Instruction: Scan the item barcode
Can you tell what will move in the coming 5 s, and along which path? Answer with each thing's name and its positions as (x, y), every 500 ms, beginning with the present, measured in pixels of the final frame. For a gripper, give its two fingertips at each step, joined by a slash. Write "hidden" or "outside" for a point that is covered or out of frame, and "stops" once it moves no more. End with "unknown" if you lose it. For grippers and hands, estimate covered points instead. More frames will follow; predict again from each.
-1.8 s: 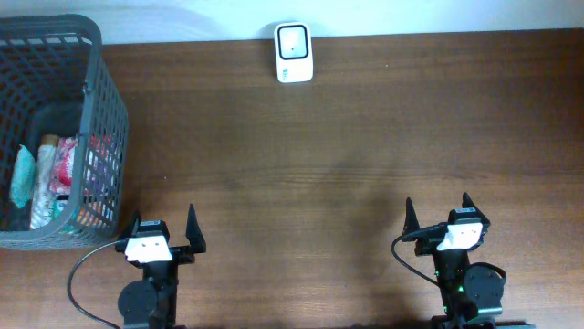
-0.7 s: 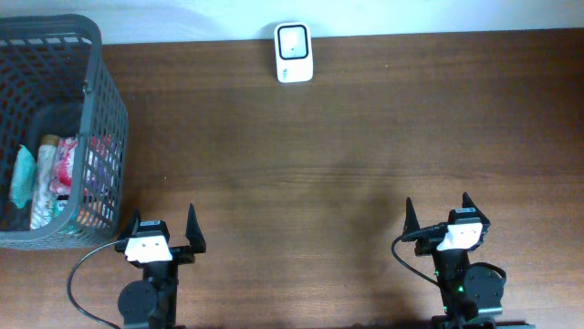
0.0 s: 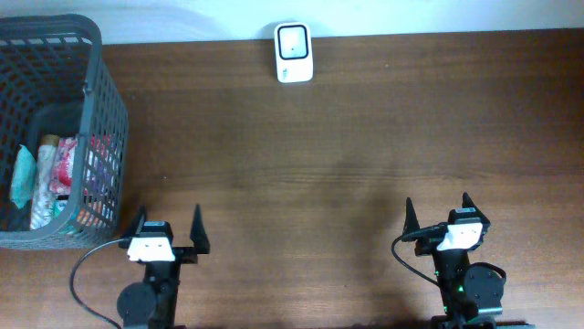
red and purple packet: (80, 166) (80, 166) (80, 166) (80, 166) (80, 165) (80, 164) (79, 162) (153, 138) (244, 108) (305, 140) (313, 154)
left gripper: (143, 206)/(198, 203) (59, 164)/(152, 162) (10, 70)/(67, 75) (2, 65)/(30, 68) (15, 107)/(43, 107) (33, 125)/(56, 126) (51, 143)/(69, 146) (136, 126)/(152, 129) (238, 101)/(253, 102) (306, 128)/(327, 128) (81, 61)/(130, 57)

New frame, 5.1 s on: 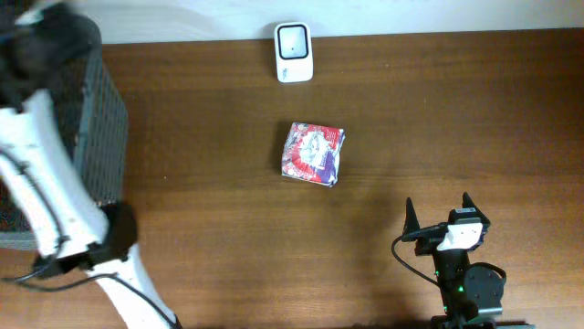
red and purple packet: (313, 154) (313, 154) (313, 154) (313, 154) (313, 154) (313, 154) (325, 156) (330, 156) stops
white tube with gold cap: hidden (45, 182) (45, 182) (45, 182) (27, 69) (220, 80) (273, 134) (290, 155) (282, 155) stops
left gripper: (23, 41)/(78, 37) (41, 164)/(64, 162) (41, 170)/(61, 169) (41, 175)/(58, 175) (5, 80)/(20, 73) (210, 90)/(228, 84) (269, 133)/(292, 134) (214, 119)/(247, 120) (84, 67)/(129, 64) (20, 94)/(60, 85) (19, 161)/(49, 151)

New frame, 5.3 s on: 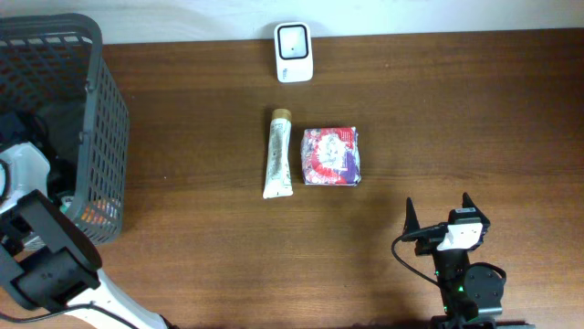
small green tissue pack: (68, 212) (68, 212) (68, 212) (68, 212) (68, 212) (68, 212) (68, 212) (68, 212) hidden hidden (41, 172)
left gripper: (36, 189)/(64, 185) (38, 193)/(63, 189) (52, 188)/(75, 185) (120, 152)/(143, 149) (187, 117)/(210, 113) (155, 98)/(181, 92) (15, 118)/(49, 105) (43, 176)/(70, 158) (53, 199)/(71, 196) (42, 201)/(59, 195) (28, 168)/(43, 158)

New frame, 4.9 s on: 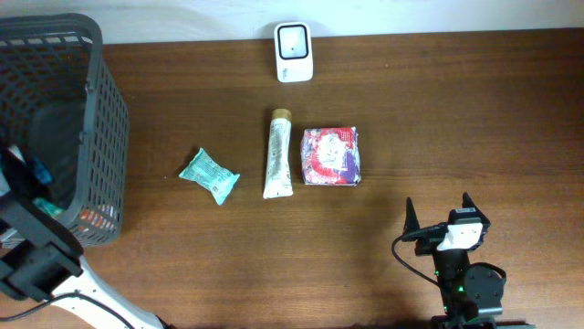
small green tissue pack: (46, 207) (27, 75) (155, 56) (245, 120) (253, 140) stops
small orange tissue pack: (97, 218) (97, 218) hidden (97, 218) (97, 218) hidden hidden (97, 218) (95, 216) (91, 214) (48, 146)
left gripper: (35, 203)/(50, 194) (10, 73)/(22, 61) (140, 53)/(153, 40) (233, 109)/(256, 104) (242, 130)/(268, 130) (174, 56)/(195, 50) (121, 100)/(142, 94) (70, 152)/(90, 148) (60, 187)/(80, 185) (67, 200)/(86, 199) (34, 141)/(54, 135)

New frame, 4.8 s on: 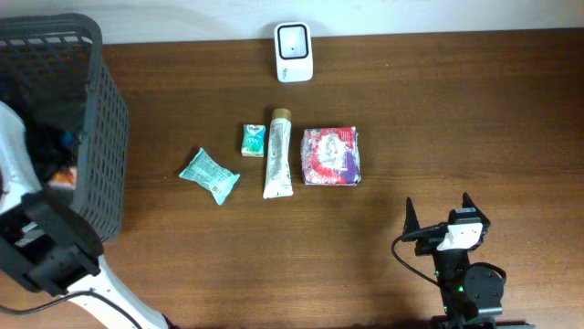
small orange tissue pack: (64, 177) (16, 85) (224, 114) (242, 150) (253, 171) stops
left gripper: (51, 170)/(75, 168) (0, 82)/(13, 69) (209, 104)/(232, 100) (229, 138)/(255, 137) (228, 148)/(255, 147) (196, 121)/(223, 117) (171, 117)/(197, 113) (147, 120)/(173, 115) (123, 122)/(149, 117) (78, 110)/(103, 95) (53, 104)/(76, 90)

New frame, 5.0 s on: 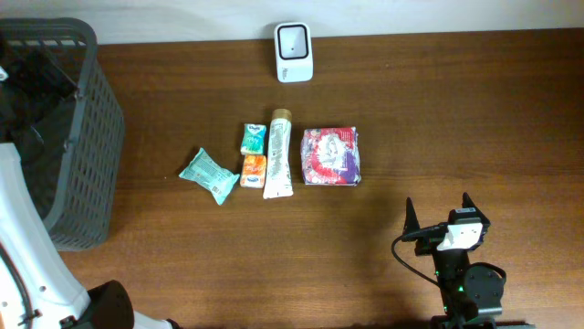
red and purple packet: (330, 156) (330, 156) (330, 156) (330, 156) (330, 156) (330, 156) (359, 163) (387, 169) (367, 167) (346, 164) (336, 163)
right gripper: (409, 197)/(465, 192) (368, 234)/(414, 190) (364, 176)/(406, 141) (359, 144)/(391, 119) (353, 152)/(365, 136) (347, 161)/(339, 154) (365, 162)/(365, 158) (383, 164)/(391, 163) (340, 160)/(351, 157) (344, 146)/(351, 138) (356, 153)/(354, 146)

